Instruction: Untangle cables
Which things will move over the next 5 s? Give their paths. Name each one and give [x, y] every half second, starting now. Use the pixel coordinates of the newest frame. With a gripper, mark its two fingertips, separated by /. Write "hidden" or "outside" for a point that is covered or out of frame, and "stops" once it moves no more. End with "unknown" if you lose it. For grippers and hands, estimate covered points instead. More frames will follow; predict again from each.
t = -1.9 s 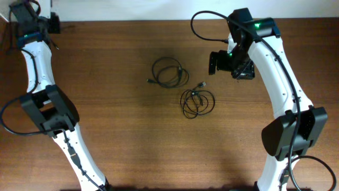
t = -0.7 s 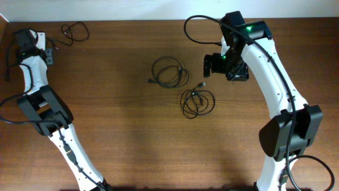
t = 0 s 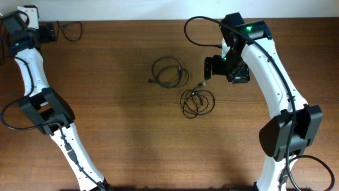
thick black cable: [169, 73] [169, 73] [169, 73] [169, 73] [169, 73] [169, 73] [169, 73] [169, 73] [167, 70] [160, 65] [155, 63]
robot's left gripper: [25, 27]/[51, 27] [100, 14]/[113, 6] [167, 60]/[191, 63] [129, 58]/[153, 50] [124, 57]/[149, 50] [140, 53]/[164, 49] [171, 74]/[187, 76] [171, 77]/[181, 80] [178, 57]/[178, 57] [139, 39]/[145, 37] [149, 45]/[172, 48]
robot's right gripper: [206, 78]/[232, 81] [245, 66]/[275, 75] [243, 62]/[272, 71] [237, 62]/[264, 74] [216, 57]/[242, 67] [252, 65]/[278, 80] [238, 67]/[265, 77] [238, 67]/[266, 77] [238, 67]/[266, 77] [238, 66]/[265, 75] [215, 70]/[242, 76]

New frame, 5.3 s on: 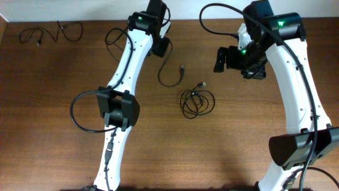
thick black cable: [154, 63] [125, 52] [51, 67] [55, 66] [51, 75] [52, 81] [38, 89] [38, 89] [31, 88] stops
robot's left gripper: [152, 48]/[163, 52] [142, 21]/[142, 21] [18, 28]/[18, 28] [8, 45]/[8, 44] [14, 64]/[14, 64] [15, 90]/[21, 69] [81, 76]/[96, 70] [82, 77]/[87, 76] [57, 82]/[57, 82] [21, 97]/[36, 77] [4, 115]/[20, 95]

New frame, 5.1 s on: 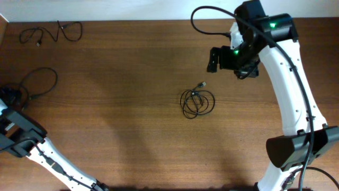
thick black cable: [30, 88] [30, 88] [31, 86] [38, 81] [44, 77] stops
robot's left gripper: [3, 123]/[18, 103] [2, 127]/[14, 105] [9, 117]/[18, 100] [35, 92]/[41, 84] [46, 83]/[58, 71] [18, 114]/[27, 93] [11, 121]/[17, 102] [11, 101]/[14, 95] [6, 97]/[12, 82] [88, 59]/[103, 43] [132, 53]/[157, 50]
robot's right gripper: [208, 70]/[235, 74] [205, 71]/[232, 74] [205, 70]/[232, 73] [205, 70]/[232, 73] [205, 71]/[232, 74] [205, 72]/[231, 76] [202, 76]/[228, 80] [202, 75]/[227, 79] [202, 75]/[227, 79] [210, 79]/[236, 84] [242, 68]/[268, 80]

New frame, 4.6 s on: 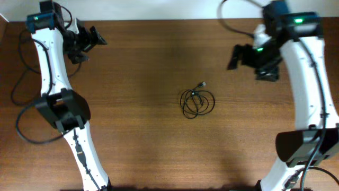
thin knotted black USB cable: [197, 101] [197, 101] [197, 101] [197, 101] [195, 96] [189, 83] [184, 73] [183, 73] [182, 69] [173, 68] [165, 64]
robot's left gripper: [90, 58]/[107, 43] [130, 53]/[156, 51] [175, 88]/[197, 88] [197, 101]/[212, 89] [196, 98]/[199, 95] [176, 37]/[176, 37] [174, 49]/[174, 49] [180, 43]/[180, 43] [184, 31]/[184, 31] [181, 30]/[181, 30] [138, 26]/[138, 26]
robot's right gripper: [228, 68]/[254, 78] [242, 68]/[267, 80] [245, 64]/[271, 76] [260, 63]/[286, 76] [260, 62]/[286, 76] [260, 62]/[286, 76] [260, 62]/[286, 76] [234, 53]/[255, 68] [179, 53]/[198, 59] [192, 72]/[195, 73] [179, 67]/[196, 71]

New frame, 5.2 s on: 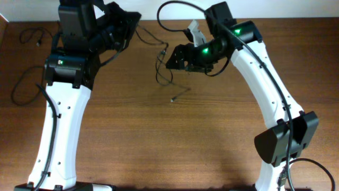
thin knotted black USB cable: [163, 60] [160, 55] [154, 49] [152, 48] [155, 53] [160, 62] [137, 78] [138, 73] [148, 71] [139, 78] [119, 94]
robot's left gripper: [138, 16]/[138, 16] [142, 10]/[142, 10] [137, 3]/[137, 3] [130, 4]/[130, 4] [133, 7]/[133, 7] [109, 45]/[109, 45] [98, 54]/[98, 54] [103, 46]/[103, 46] [137, 34]/[137, 34] [129, 41]/[129, 41] [83, 72]/[83, 72]
robot's right gripper: [168, 65]/[185, 68] [166, 56]/[182, 60] [162, 60]/[173, 64] [161, 52]/[173, 58] [162, 57]/[176, 60] [215, 63]/[218, 64] [218, 62]/[241, 71] [204, 58]/[226, 67] [185, 60]/[208, 66] [185, 60]/[208, 66] [186, 57]/[209, 63]

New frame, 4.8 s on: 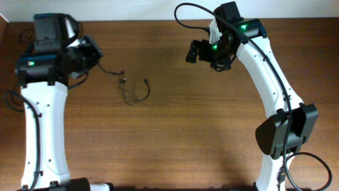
thin knotted black USB cable: [129, 86] [105, 106] [106, 111] [90, 124] [74, 136] [74, 136] [73, 135] [49, 134] [27, 133] [31, 129] [34, 130]
robot's left gripper: [97, 55]/[97, 55] [79, 82]/[79, 82] [81, 91]/[81, 91] [81, 100]/[81, 100] [40, 121]/[40, 121] [39, 120]/[39, 120] [38, 118]/[38, 118] outside outside [14, 136]/[19, 109] [21, 134]/[25, 109]
robot's right gripper: [187, 59]/[210, 65] [195, 63]/[220, 67] [209, 61]/[234, 66] [228, 62]/[253, 69] [251, 62]/[278, 71] [257, 62]/[284, 71] [256, 59]/[282, 68] [255, 60]/[281, 69] stops

